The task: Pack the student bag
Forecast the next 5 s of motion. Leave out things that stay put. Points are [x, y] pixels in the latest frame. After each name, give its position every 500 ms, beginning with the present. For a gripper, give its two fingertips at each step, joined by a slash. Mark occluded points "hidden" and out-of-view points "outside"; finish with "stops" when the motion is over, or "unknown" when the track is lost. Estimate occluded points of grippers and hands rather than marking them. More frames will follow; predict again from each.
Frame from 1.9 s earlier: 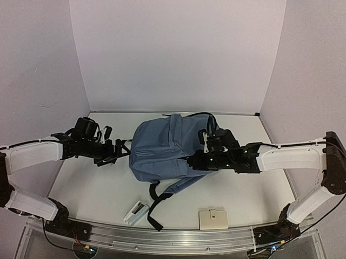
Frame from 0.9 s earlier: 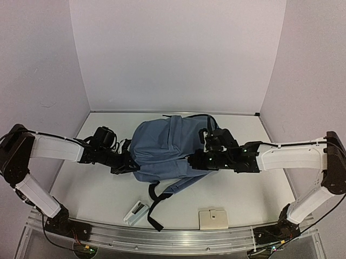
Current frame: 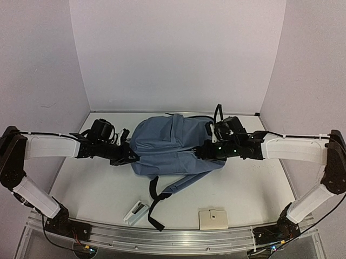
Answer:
blue backpack: [175, 147] [167, 146] [158, 148] [149, 149] [149, 149] [149, 149] [149, 149] [151, 149] [152, 149] [156, 150] [158, 154]
dark teal book: hidden hidden hidden hidden hidden hidden hidden [162, 145] [163, 146] [165, 147] [167, 152]
left gripper: [139, 159]/[138, 157] [129, 154]/[128, 151] [119, 148]/[118, 146] [108, 142]/[107, 140] [134, 159]/[134, 156] [161, 175]/[162, 172] [161, 171]/[162, 168] [152, 152]/[153, 149] [149, 152]/[150, 149] [145, 150]/[146, 147] [144, 148]/[145, 145]
right gripper: [194, 152]/[195, 149] [191, 146]/[192, 143] [190, 140]/[191, 137] [190, 134]/[191, 132] [197, 137]/[198, 135] [204, 140]/[206, 138] [207, 140]/[208, 138] [184, 140]/[185, 136] [178, 143]/[178, 136] [190, 152]/[191, 147] [191, 162]/[190, 156]

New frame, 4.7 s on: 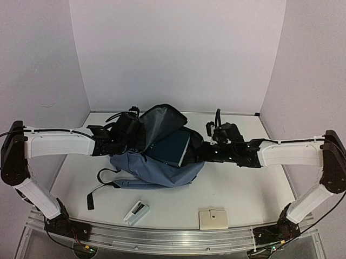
blue backpack: [157, 150] [158, 156] [160, 161] [160, 161] [159, 162] [160, 163] [165, 163] stops
dark teal book: [167, 147] [168, 155] [169, 162] [168, 164] [167, 165] [165, 169] hidden hidden hidden hidden hidden
left gripper: [143, 149]/[144, 146] [145, 148]/[145, 144] [146, 146]/[145, 142] [146, 146]/[145, 142] [147, 145]/[146, 142] [154, 153]/[154, 149] [171, 168]/[168, 157] [152, 154]/[142, 141] [130, 156]/[121, 143] [129, 159]/[120, 146] [129, 158]/[124, 151]
right gripper: [195, 155]/[196, 152] [188, 165]/[188, 158] [182, 176]/[180, 165] [175, 184]/[177, 181] [179, 188]/[180, 184] [183, 188]/[185, 183] [188, 172]/[194, 163] [168, 175]/[171, 170] [152, 177]/[155, 173] [150, 176]/[153, 173] [150, 176]/[152, 174]

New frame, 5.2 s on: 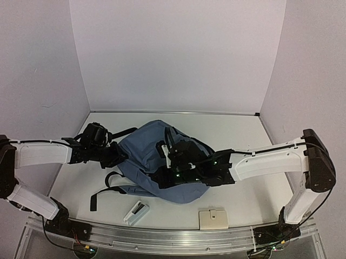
blue backpack: [165, 163] [163, 162] [158, 156] [158, 149] [160, 147] [160, 147] [160, 148] [156, 148] [154, 143] [158, 142] [161, 145]
left gripper: [128, 158]/[126, 155] [125, 156]/[124, 154] [125, 145]/[123, 143] [126, 131]/[120, 124] [130, 137]/[122, 127] [137, 153]/[129, 145] [134, 157]/[131, 153] [124, 155]/[123, 153] [121, 140]/[120, 138] [123, 125]/[119, 119] [124, 130]/[116, 119]
right gripper: [150, 177]/[151, 175] [160, 173]/[162, 171] [165, 174]/[167, 172] [155, 179]/[157, 177] [147, 182]/[148, 179] [145, 182]/[146, 179] [160, 175]/[161, 173] [176, 168]/[178, 166] [174, 164]/[176, 162] [154, 171]/[156, 168] [139, 179]/[141, 176]

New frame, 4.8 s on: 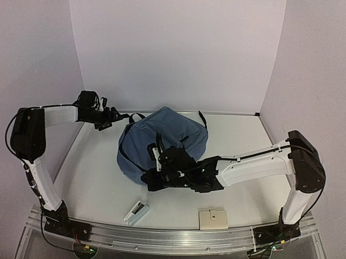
blue backpack: [161, 145] [161, 145] [161, 145] [161, 145] [158, 146] [155, 147] [154, 147] [155, 144] [168, 149] [170, 151] [170, 152]
left gripper: [123, 118]/[115, 108] [127, 148]/[117, 136] [127, 158]/[121, 150] [125, 160]/[124, 158] [120, 159]/[119, 156] [115, 156]/[113, 154] [114, 157]/[112, 155] [114, 150]/[112, 148] [129, 130]/[128, 127] [128, 128]/[123, 119] [133, 147]/[123, 136]
right gripper: [141, 179]/[142, 176] [137, 179]/[138, 176] [143, 176]/[145, 174] [158, 171]/[160, 169] [181, 159]/[183, 156] [190, 153]/[193, 147] [196, 137]/[198, 133] [196, 141]/[198, 139] [196, 168]/[198, 166] [186, 151]/[189, 148] [164, 158]/[167, 153]

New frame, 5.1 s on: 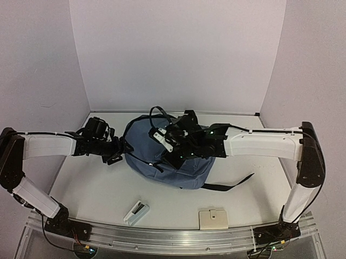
left gripper: [134, 150]/[124, 139] [133, 153]/[126, 144] [131, 156]/[127, 151] [129, 160]/[128, 158] [128, 161]/[126, 159] [126, 164]/[125, 162] stops
right gripper: [161, 160]/[164, 155] [160, 163]/[163, 158] [161, 155]/[164, 152] [164, 145]/[166, 143] [173, 133]/[175, 131] [176, 127]/[178, 123] [175, 132]/[179, 122] [175, 138]/[178, 131] [170, 139]/[172, 136] [171, 134]/[173, 131] [173, 127]/[174, 124]

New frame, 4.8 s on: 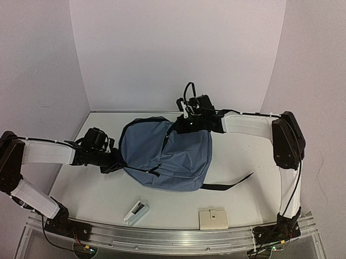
left gripper: [127, 165]/[125, 162] [128, 168]/[126, 165] [125, 159]/[121, 151] [122, 150]/[116, 137] [125, 149]/[121, 137] [128, 159]/[125, 145] [129, 154]/[123, 141] [160, 137]/[154, 125] [169, 142]/[165, 129] [165, 147]/[161, 135] [162, 148]/[159, 141]
right gripper: [173, 128]/[175, 125] [172, 125]/[174, 123] [181, 129]/[183, 126] [190, 133]/[193, 130] [192, 143]/[197, 136] [195, 145]/[198, 142] [197, 130]/[200, 127] [201, 123]/[203, 120] [185, 138]/[188, 134] [177, 150]/[177, 142] [170, 155]/[170, 148]

